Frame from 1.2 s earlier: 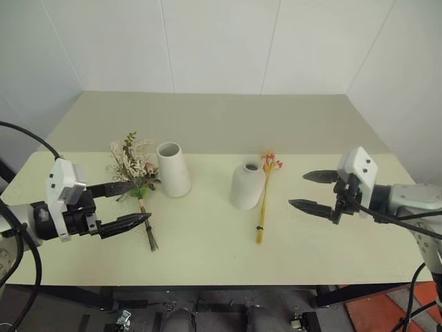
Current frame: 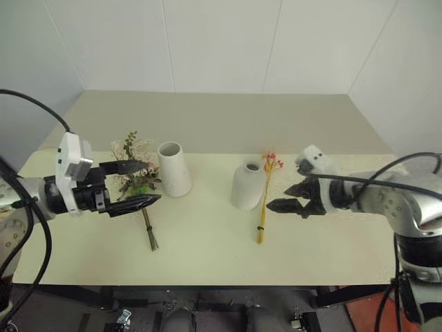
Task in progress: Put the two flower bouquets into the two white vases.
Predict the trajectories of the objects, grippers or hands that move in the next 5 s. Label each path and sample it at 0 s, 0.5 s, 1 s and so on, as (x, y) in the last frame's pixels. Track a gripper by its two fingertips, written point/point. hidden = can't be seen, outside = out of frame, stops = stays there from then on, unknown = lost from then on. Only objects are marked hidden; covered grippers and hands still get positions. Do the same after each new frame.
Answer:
wheat bouquet with pink flowers: (264, 192) (264, 192) (265, 192) (276, 192) (268, 115) (261, 38) (253, 56) (249, 80) (249, 93) (251, 92) (256, 94)
left gripper: (149, 165)/(162, 196) (153, 160)/(164, 192) (154, 162)/(164, 194) (153, 163)/(163, 195) (154, 158)/(164, 191) (155, 154)/(164, 187) (152, 157)/(161, 190) (147, 160)/(157, 192) (139, 167)/(152, 198) (128, 182)/(147, 208) (123, 190)/(145, 215)
right gripper: (284, 192)/(266, 205) (272, 205)/(256, 210) (269, 208)/(258, 209) (289, 202)/(285, 205) (272, 142)/(267, 144) (254, 82)/(250, 82) (256, 107)/(246, 111) (264, 133)/(246, 142) (268, 147)/(247, 159) (263, 141)/(246, 151) (253, 133)/(242, 140)

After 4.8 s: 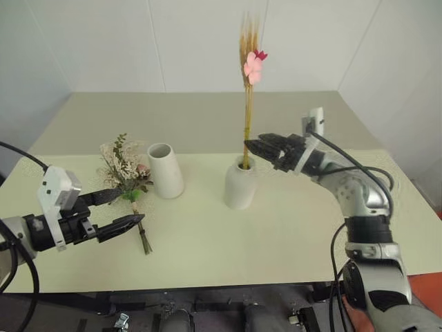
wheat bouquet with pink flowers: (249, 93) (267, 95) (263, 118) (262, 118) (265, 118) (267, 118) (271, 119) (271, 119) (269, 118) stops
rose bouquet with greenery: (134, 181) (134, 181) (134, 181) (134, 181) (135, 182) (136, 184) (93, 109) (131, 68) (166, 57) (170, 69) (162, 89)
left gripper: (122, 192)/(145, 215) (125, 187)/(145, 214) (124, 190)/(146, 210) (130, 206)/(150, 216) (136, 215)/(146, 219) (129, 208)/(132, 210) (102, 156)/(106, 158) (135, 119)/(142, 121) (168, 103)/(174, 106) (156, 120)/(166, 130) (124, 152)/(140, 174)
right gripper: (258, 136)/(244, 142) (247, 130)/(239, 138) (261, 158)/(252, 173) (268, 176)/(262, 199) (264, 170)/(261, 198) (263, 171)/(262, 201) (260, 174)/(260, 203) (267, 164)/(260, 191) (278, 152)/(264, 176) (283, 154)/(269, 177) (288, 160)/(276, 183)

